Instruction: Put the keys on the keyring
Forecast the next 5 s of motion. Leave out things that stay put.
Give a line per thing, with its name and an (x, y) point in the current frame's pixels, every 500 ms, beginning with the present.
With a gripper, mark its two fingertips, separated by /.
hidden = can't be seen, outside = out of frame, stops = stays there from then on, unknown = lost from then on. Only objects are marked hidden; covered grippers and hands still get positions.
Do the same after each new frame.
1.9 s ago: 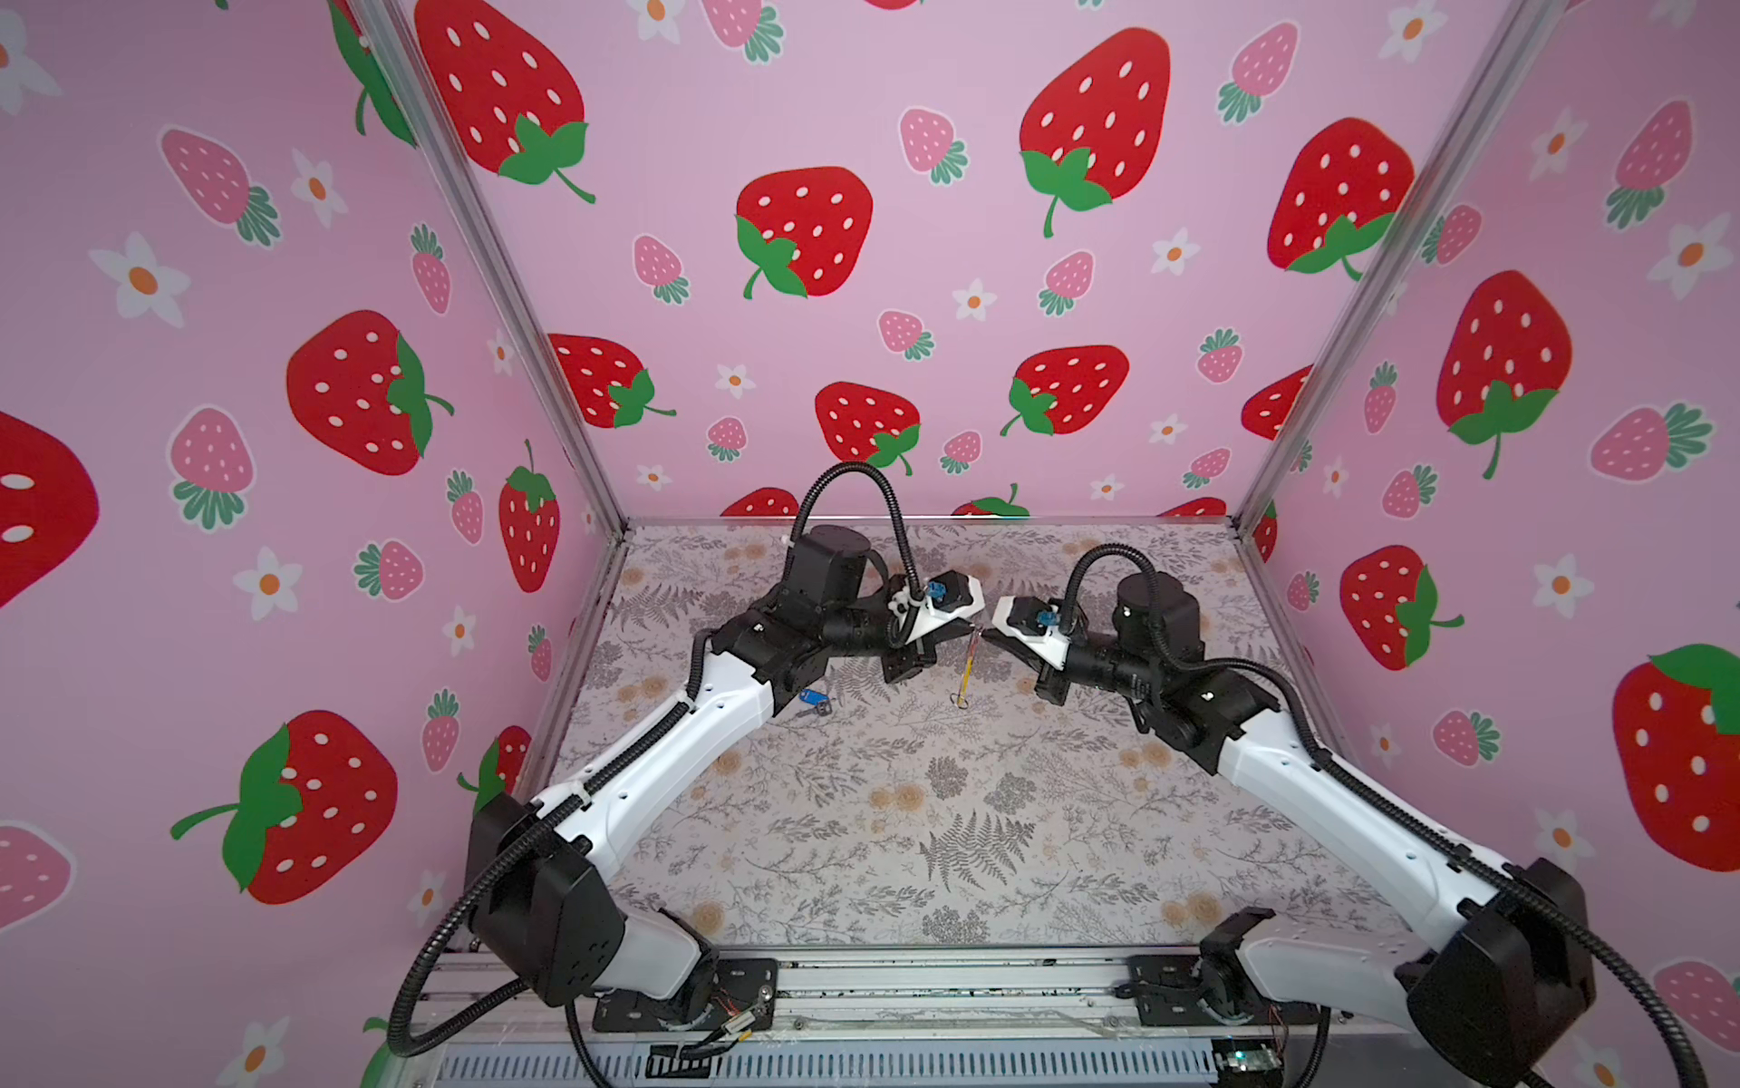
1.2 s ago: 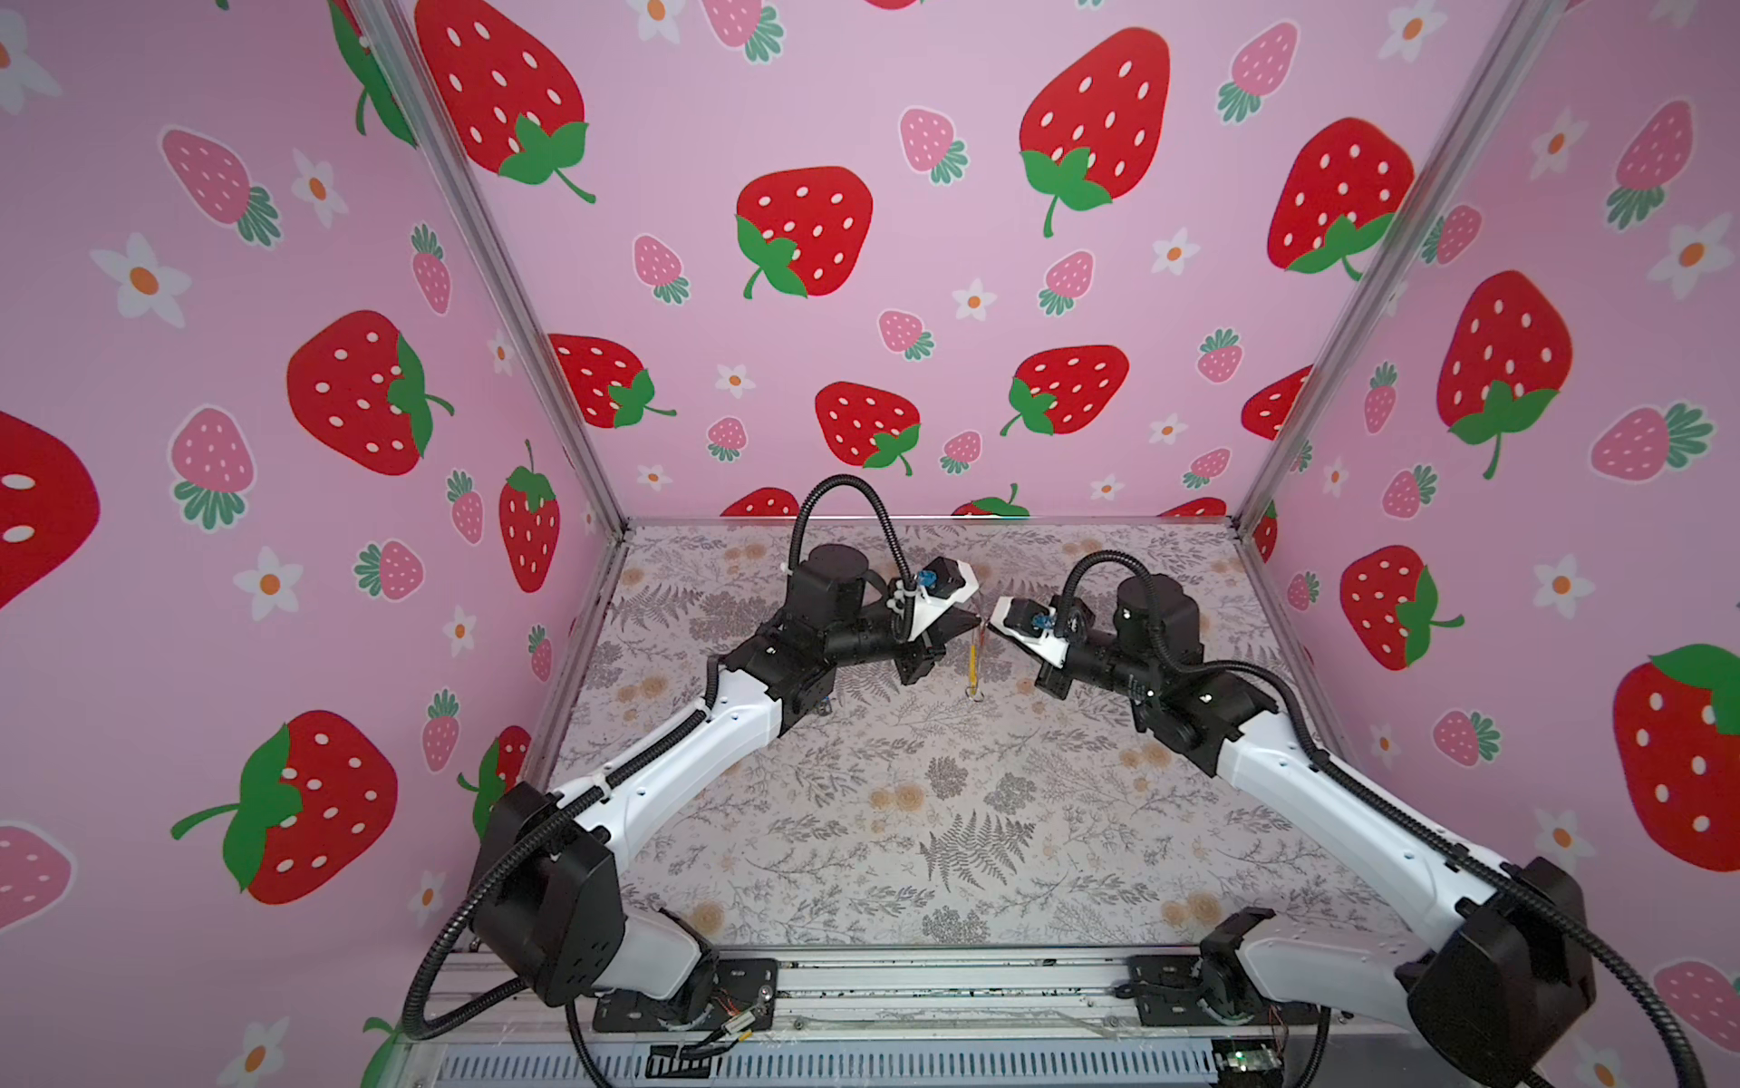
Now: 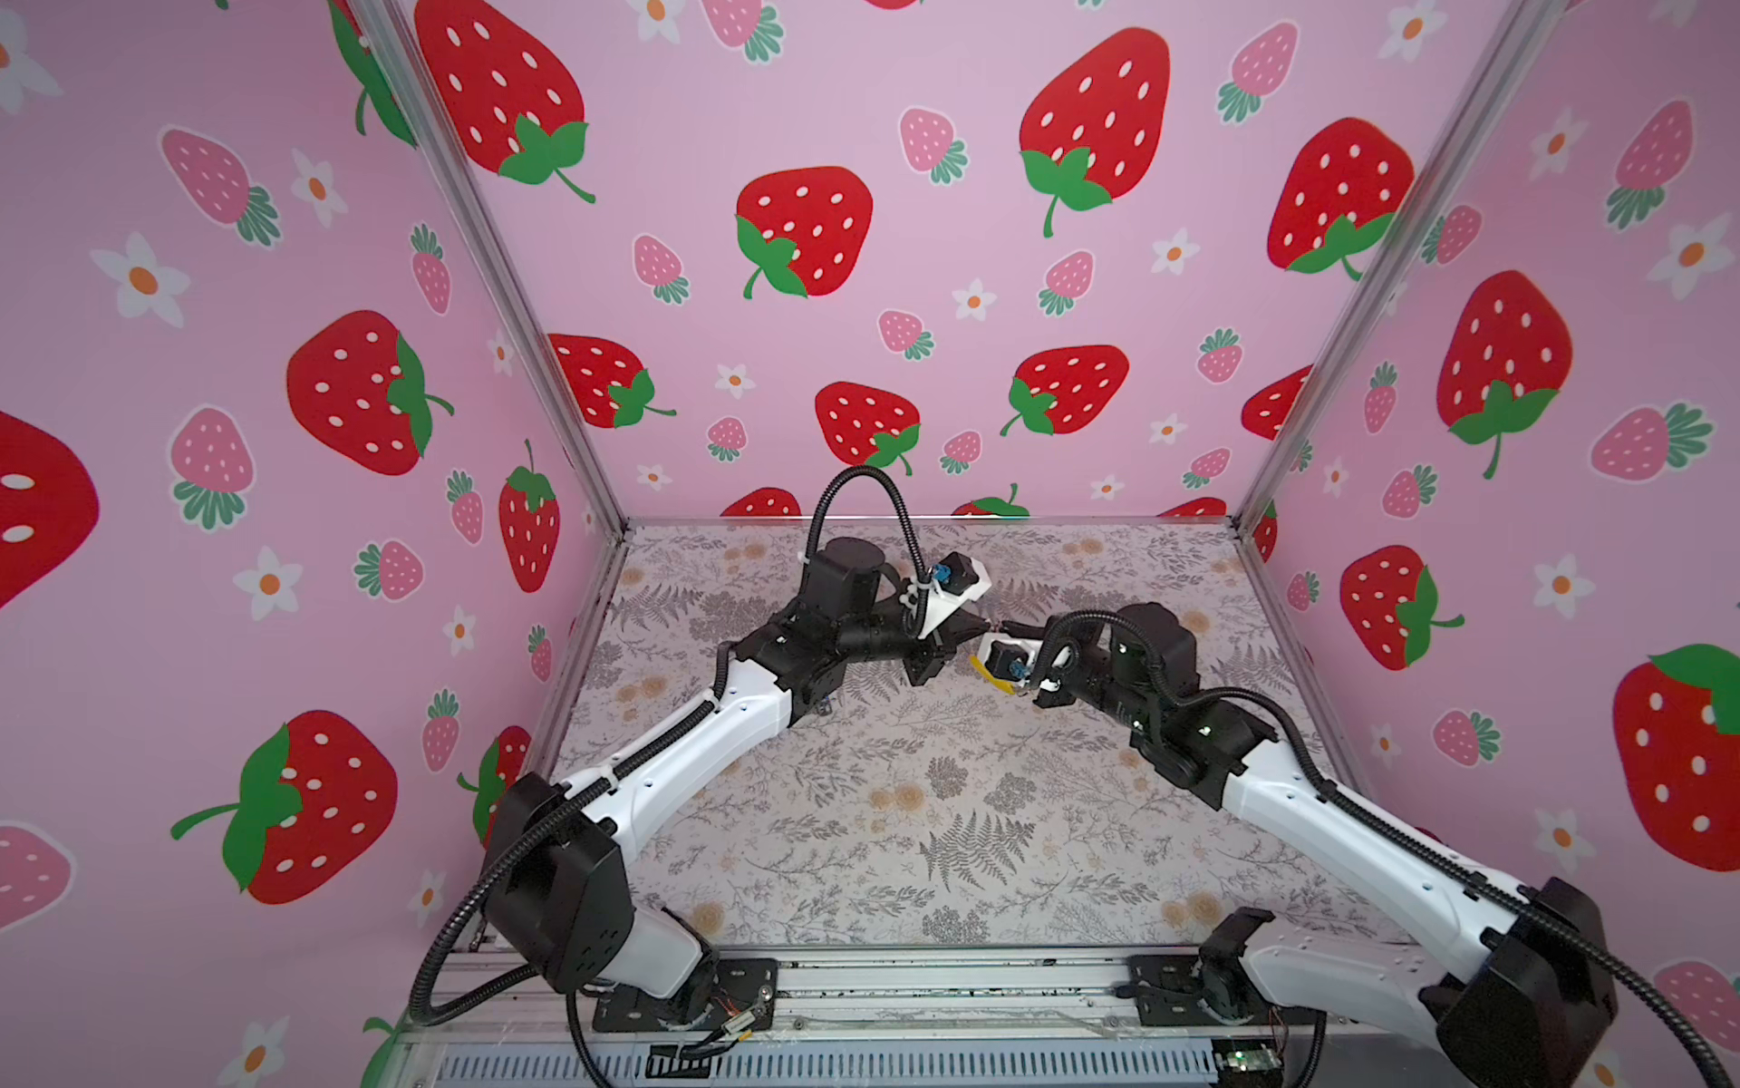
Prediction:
robot's right gripper: (1002, 630)/(1004, 625) (997, 636)/(1004, 620) (995, 641)/(1001, 626) (996, 639)/(998, 635) (1000, 634)/(1000, 634) (1004, 621)/(1004, 621) (1007, 617)/(1007, 617) (1010, 611)/(1010, 611) (1032, 608)/(1046, 590) (1015, 621)/(1021, 609) (1008, 632)/(1011, 627)

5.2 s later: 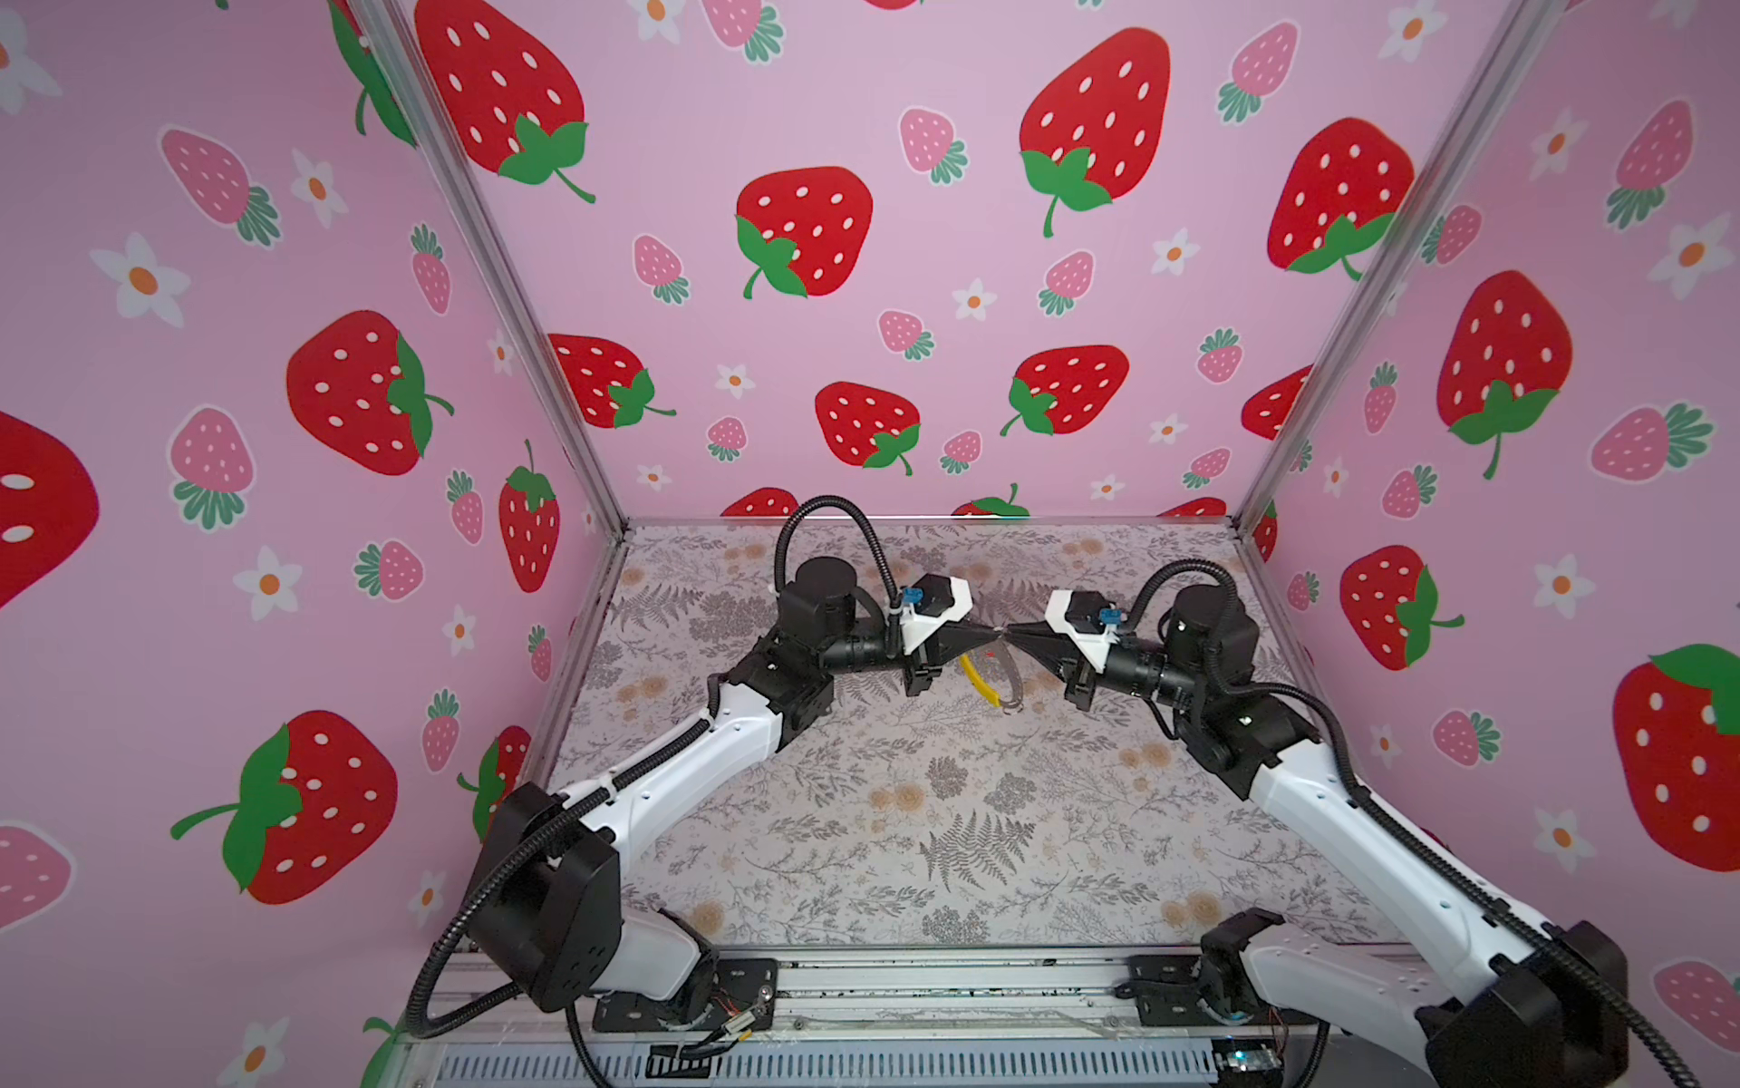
robot's left gripper: (990, 635)/(990, 635) (985, 640)/(985, 640) (984, 638)/(984, 638) (985, 636)/(985, 636) (979, 616)/(985, 640) stops

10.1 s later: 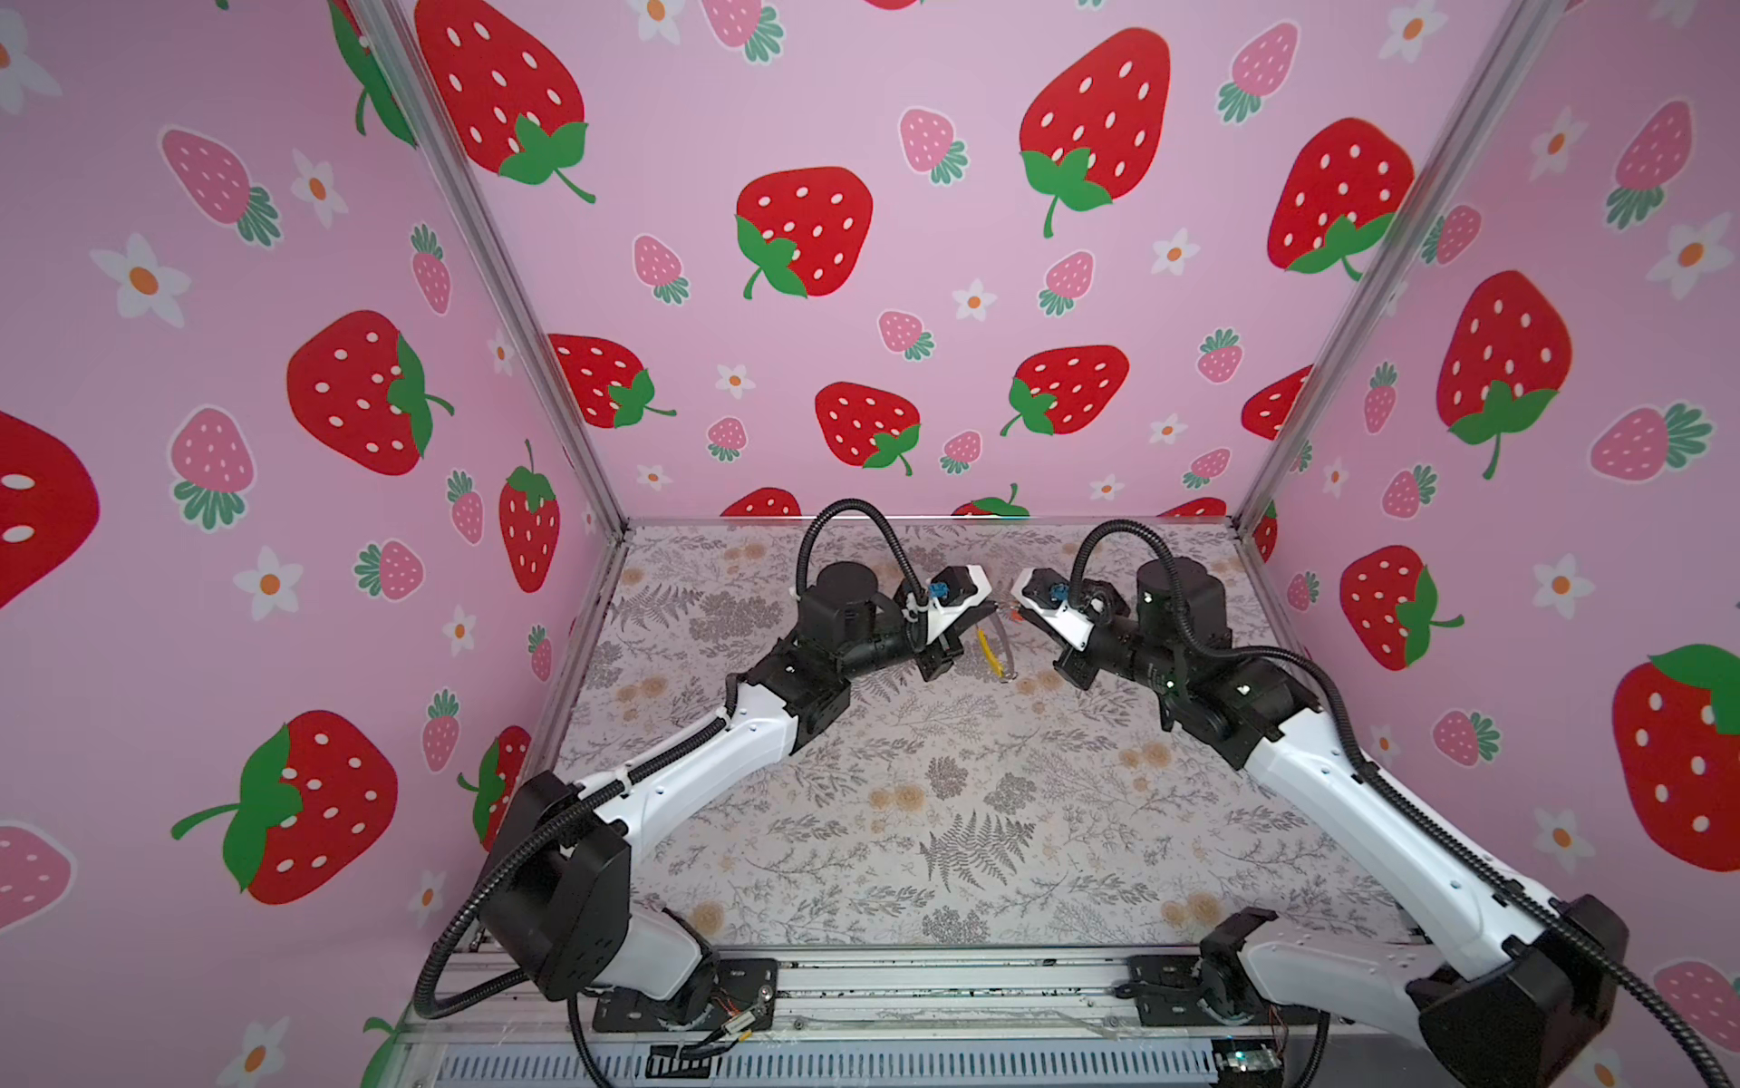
large metal keyring with yellow sleeve: (992, 645) (997, 639) (998, 637) (986, 656) (973, 675) (944, 723) (937, 738) (949, 724) stops
robot's left gripper: (990, 603)/(990, 604) (988, 602)/(988, 602) (981, 602)/(981, 603) (966, 599)/(976, 616) (900, 606)/(914, 621) (854, 621)/(870, 634) (855, 640)/(871, 651) (857, 643)/(872, 654) (844, 633)/(863, 645) (881, 626)/(895, 638) (883, 631)/(898, 643)
robot's right gripper: (1024, 611)/(1024, 611) (1020, 608)/(1020, 608) (1018, 607)/(1018, 607) (1016, 608)/(1016, 608) (971, 656)/(971, 656) (950, 695)/(950, 695) (987, 700)/(987, 700) (1011, 706)/(1015, 698) (1021, 680)/(1052, 643) (976, 643)/(990, 621) (967, 682)/(978, 669)

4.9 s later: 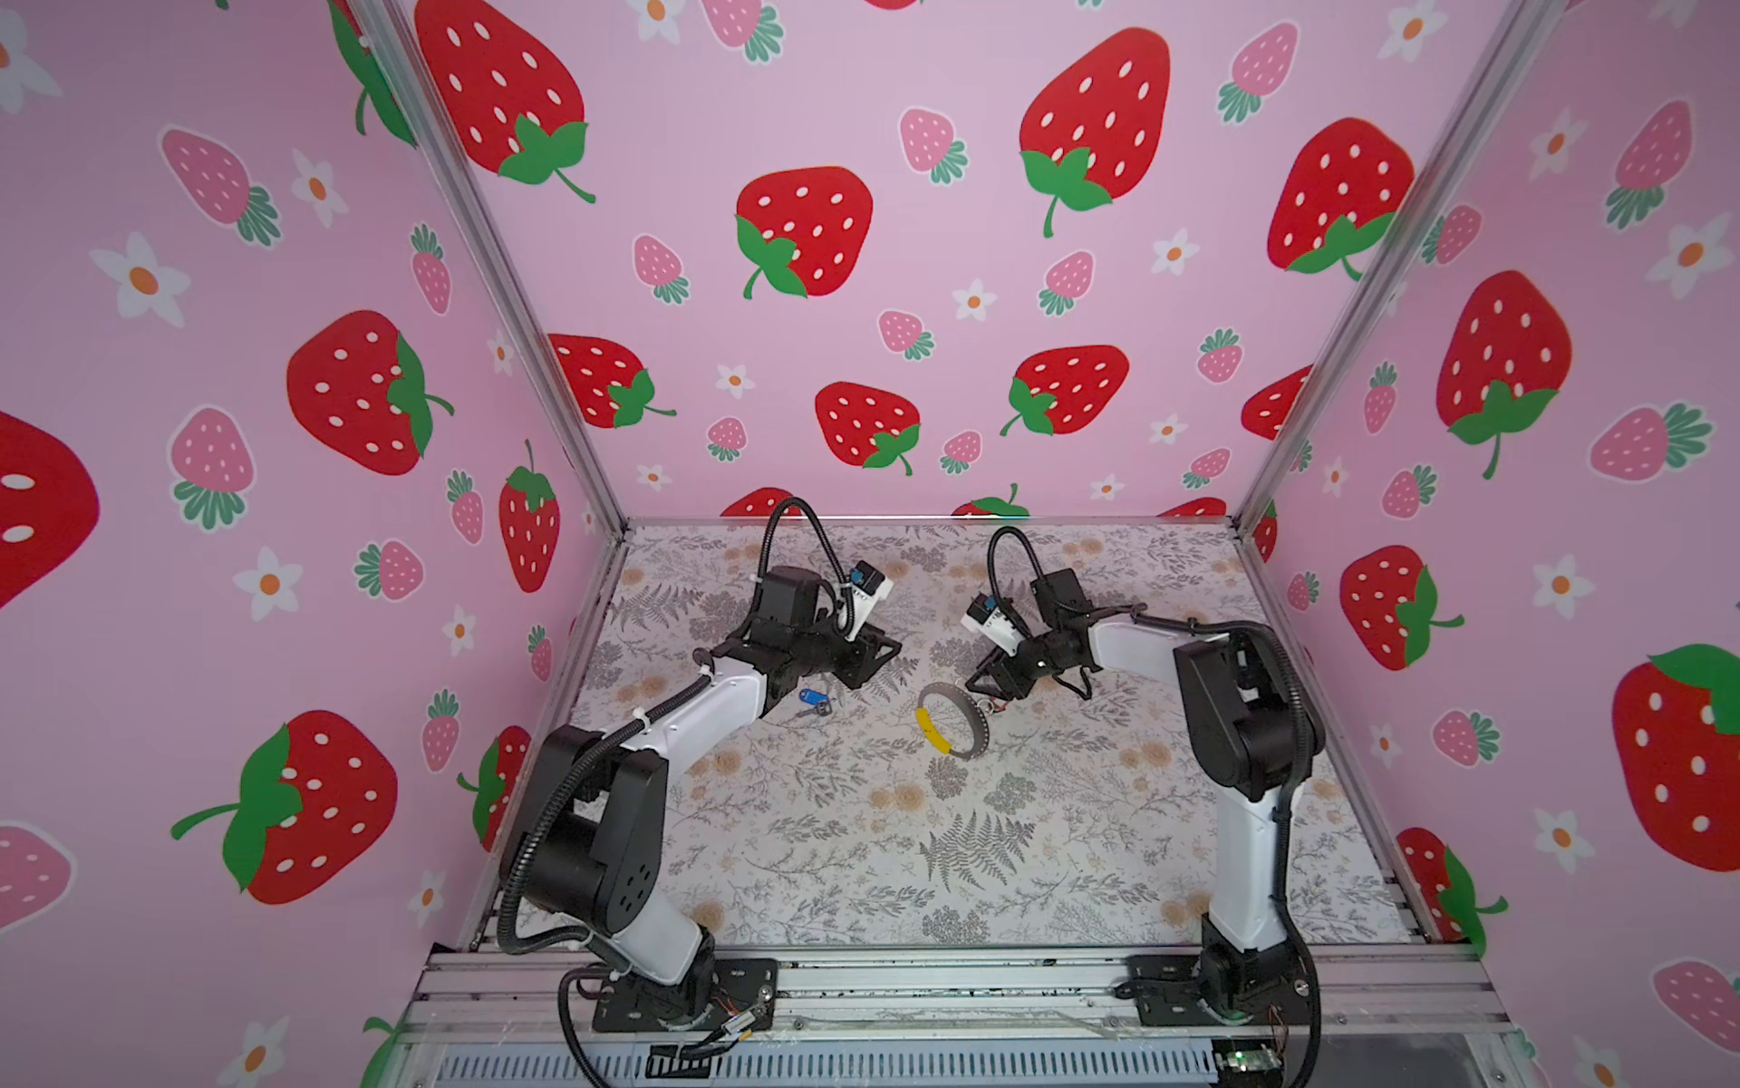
large metal keyring with yellow sleeve: (952, 721) (952, 721) (952, 721) (952, 721) (951, 721) (948, 721) (945, 721) (955, 695) (972, 654) stops
robot's left gripper: (883, 629)/(897, 642) (883, 633)/(897, 646) (883, 633)/(897, 646) (883, 633)/(897, 646) (883, 633)/(897, 645) (884, 634)/(898, 647) (882, 653)/(894, 667) (909, 661)/(919, 680) (933, 651)/(941, 671) (960, 636)/(965, 656) (969, 631)/(973, 648)
robot's right gripper: (969, 685)/(980, 672) (964, 680)/(973, 670) (959, 686)/(966, 678) (961, 689)/(965, 683) (966, 691)/(967, 689) (963, 691)/(963, 691) (962, 687)/(962, 687) (970, 675)/(970, 675) (986, 644)/(986, 644) stops

